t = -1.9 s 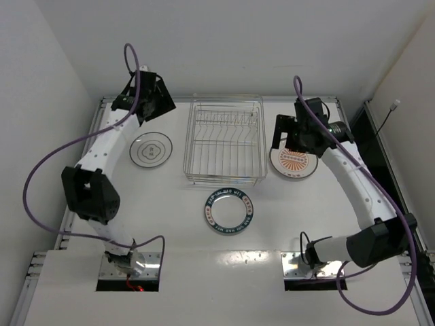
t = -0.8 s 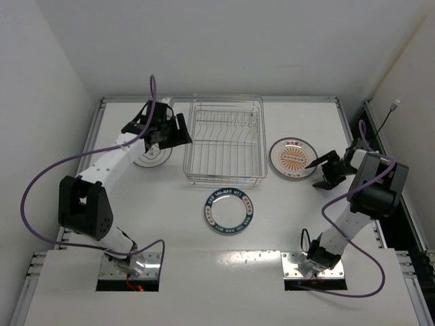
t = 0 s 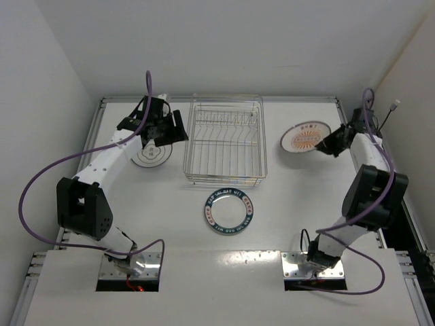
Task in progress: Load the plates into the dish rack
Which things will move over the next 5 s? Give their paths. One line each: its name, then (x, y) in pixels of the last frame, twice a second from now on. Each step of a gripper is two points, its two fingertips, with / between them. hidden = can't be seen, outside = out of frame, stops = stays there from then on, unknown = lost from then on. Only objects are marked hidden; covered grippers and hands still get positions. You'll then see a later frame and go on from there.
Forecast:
plate with orange sunburst pattern: (306, 137) (273, 90) (264, 111) (256, 115) (253, 115) (251, 120) stops
white plate with thin dark rim: (151, 149) (151, 149) (151, 149) (151, 149) (151, 149) (151, 149) (151, 149) (151, 149) (152, 147) (152, 146) (154, 123)
robot's left gripper: (175, 141)/(187, 138) (172, 141)/(185, 138) (171, 141)/(183, 138) (170, 142)/(183, 139) (168, 144)/(181, 141) (162, 147)/(175, 143) (146, 159)/(159, 152) (136, 177)/(144, 165) (143, 163)/(146, 155) (142, 160)/(142, 160) (138, 134)/(138, 134)
robot's right gripper: (316, 146)/(316, 146) (287, 99)/(288, 99) (277, 110)/(277, 110) (266, 115)/(266, 115) (262, 117)/(262, 117) (255, 126)/(257, 127) (262, 122)/(270, 123) (269, 133)/(279, 134) (276, 134)/(286, 135) (281, 135)/(291, 136) (267, 132)/(277, 133)

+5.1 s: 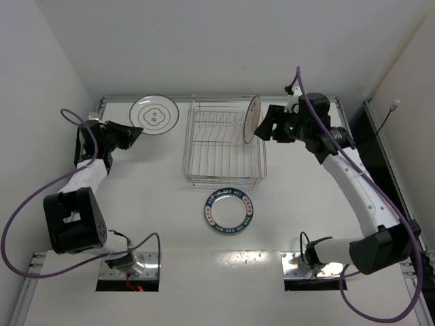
white plate with thin dark rim: (154, 115) (213, 121) (225, 125) (223, 118) (228, 120) (248, 100) (250, 107) (244, 113) (242, 121) (245, 122) (250, 120)
robot's left gripper: (143, 129)/(143, 129) (196, 132)/(196, 132) (206, 135)/(206, 135) (203, 128)/(203, 128) (210, 131)/(210, 131) (198, 126)/(203, 119) (169, 140)/(176, 133) (168, 143)/(175, 136) (168, 154)/(175, 148) (184, 191)/(191, 187) (201, 216)/(207, 213)
robot's right gripper: (256, 132)/(268, 133) (232, 127)/(239, 130) (234, 125)/(240, 129) (248, 125)/(254, 129) (248, 127)/(248, 127) (260, 111)/(260, 111) (261, 109)/(261, 109) (257, 111)/(257, 111) (248, 120)/(251, 120) (254, 112)/(271, 114) (268, 124)/(286, 125)

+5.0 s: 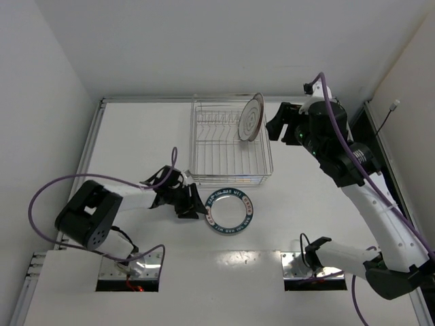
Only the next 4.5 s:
plate with teal lettered rim: (229, 211) (233, 212) (238, 207) (242, 175) (239, 159) (249, 128) (254, 109) (249, 114) stops
wire dish rack: (230, 141) (238, 140) stops
robot's left gripper: (201, 216)/(207, 213) (214, 211)/(215, 211) (217, 209)/(217, 209) (219, 177)/(219, 177) (213, 166)/(213, 166) (200, 176)/(209, 173) (197, 182)/(207, 179) (196, 184)/(206, 182) (190, 180)/(200, 177) (188, 176)/(199, 173)
robot's right gripper: (268, 124)/(286, 125) (271, 124)/(289, 125) (274, 126)/(292, 128) (260, 153)/(277, 152) (253, 158)/(253, 158) (270, 103)/(270, 103) (263, 104)/(263, 104) (253, 109)/(254, 109) (254, 119)/(271, 118) (272, 134)/(297, 136)

